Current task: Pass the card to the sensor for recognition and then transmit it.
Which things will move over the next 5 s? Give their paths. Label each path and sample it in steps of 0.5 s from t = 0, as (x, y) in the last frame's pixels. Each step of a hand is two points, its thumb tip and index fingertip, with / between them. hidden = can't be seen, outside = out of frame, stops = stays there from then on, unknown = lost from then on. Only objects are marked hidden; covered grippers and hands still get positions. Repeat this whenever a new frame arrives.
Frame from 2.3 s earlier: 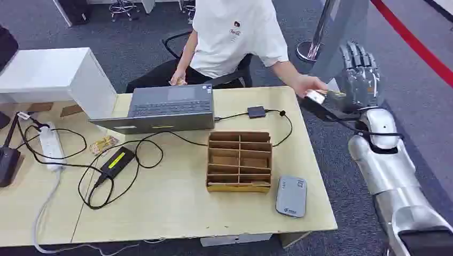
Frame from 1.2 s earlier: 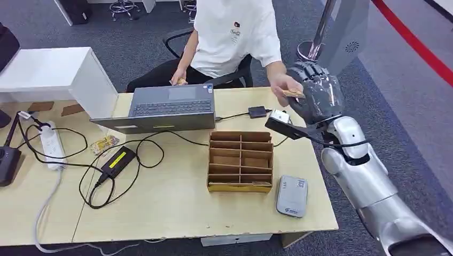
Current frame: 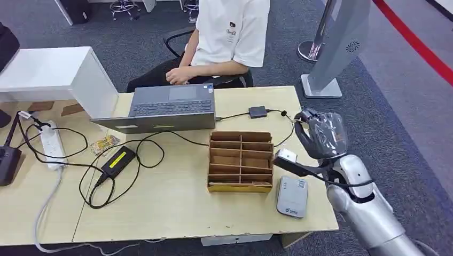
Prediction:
yellow card: (302, 122) (308, 163) (304, 181) (297, 193) (287, 191) (261, 146) (236, 101) (215, 66) hidden hidden hidden
robot hand: (297, 124)/(297, 117) (301, 166)/(301, 159) (298, 184)/(297, 177) (292, 196)/(291, 188) (283, 195)/(283, 186) (267, 163)/(267, 146) (252, 132)/(252, 106) (243, 115)/(244, 81) (262, 154)/(269, 117) (280, 193)/(294, 153) (278, 205)/(287, 164)
human hand on the right: (168, 73)/(167, 78) (171, 76)/(168, 82) (171, 76)/(168, 82) (171, 76)/(168, 82) (174, 75)/(171, 81) (191, 73)/(187, 78) (207, 70)/(203, 75) (217, 68)/(212, 73) (198, 71)/(194, 77) (179, 74)/(176, 81) (174, 75)/(171, 83)

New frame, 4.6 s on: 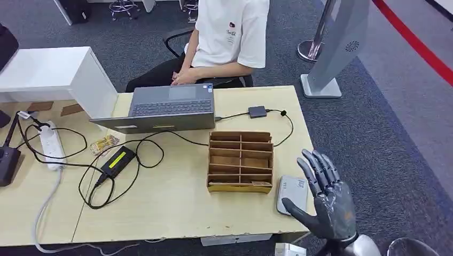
robot hand: (284, 201)/(299, 160) (276, 206)/(285, 165) (261, 201)/(267, 159) (258, 208)/(258, 169) (260, 211)/(258, 173) (256, 201)/(256, 162) (254, 195)/(256, 156) (255, 193)/(256, 154) (255, 194)/(257, 155) (258, 192)/(259, 163) (262, 190)/(261, 173)

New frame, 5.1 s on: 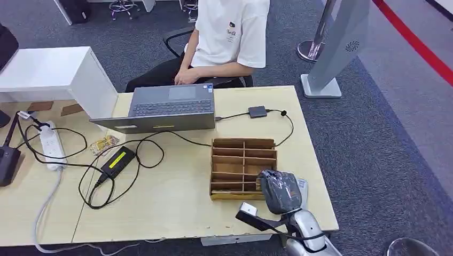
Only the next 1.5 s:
yellow card: (263, 185) (264, 188) (270, 163) (276, 109)
robot hand: (263, 190)/(261, 175) (264, 191)/(263, 174) (272, 164)/(270, 147) (278, 112)/(277, 93)
human hand on the right: (177, 75)/(174, 83) (189, 44)/(182, 49) (256, 109)/(263, 113) (272, 110)/(276, 121)

